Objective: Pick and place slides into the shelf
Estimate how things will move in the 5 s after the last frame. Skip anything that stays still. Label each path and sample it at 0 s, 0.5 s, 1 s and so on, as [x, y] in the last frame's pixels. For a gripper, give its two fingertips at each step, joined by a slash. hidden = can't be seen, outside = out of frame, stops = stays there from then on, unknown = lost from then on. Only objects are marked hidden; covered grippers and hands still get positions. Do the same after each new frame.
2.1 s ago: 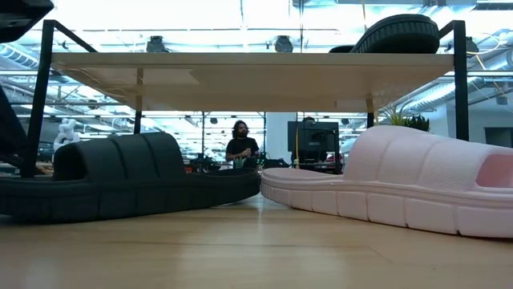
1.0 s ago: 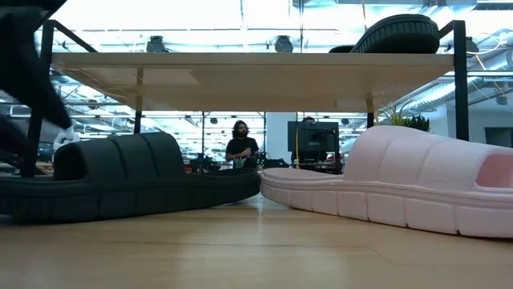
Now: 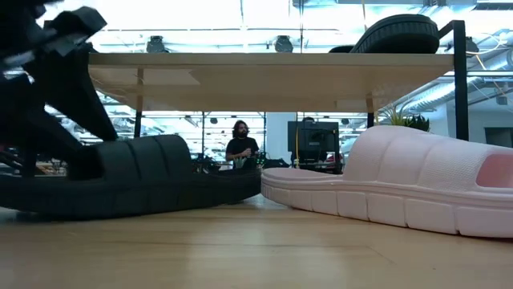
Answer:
black slide sandal: [128, 181] [114, 159] [100, 136] [104, 84] [116, 55] hidden hidden hidden hidden hidden hidden
pink slide sandal: [405, 185] [407, 185] [409, 186] [405, 199] stops
left gripper: [114, 139]/[96, 160] [91, 105]/[77, 124] [68, 71]/[58, 88] outside outside outside outside outside outside outside outside

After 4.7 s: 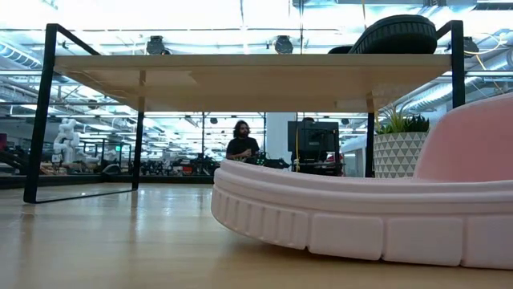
right gripper: outside [328, 6]/[396, 5] outside [299, 4]/[359, 6] outside outside [293, 0]/[333, 6] outside outside outside outside

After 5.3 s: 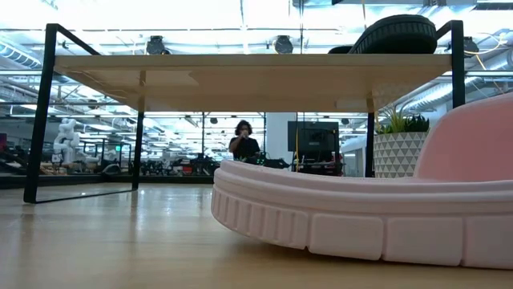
right gripper: [297, 0]/[333, 4] [277, 9]/[287, 24] outside outside outside outside outside outside outside outside outside

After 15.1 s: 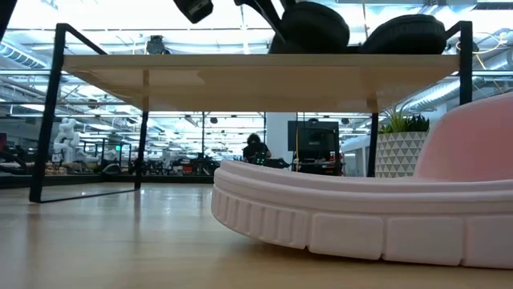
black slide sandal: [310, 31] [318, 34] [319, 34] [319, 34] [319, 34] [319, 34] [317, 31] [325, 30] [332, 32] [333, 38] [333, 38]
wooden shelf with black frame: [258, 90] [273, 91] stops
black slide sandal: [400, 38] [414, 40] stops
left gripper: [286, 42]/[297, 31] [294, 45]/[306, 34] [295, 45]/[308, 34] [294, 45]/[308, 33] [293, 46]/[309, 33] [293, 47]/[309, 32] [287, 53]/[319, 23] [295, 48]/[332, 12] [299, 44]/[339, 5] [295, 47]/[341, 3] [266, 17]/[309, 0]

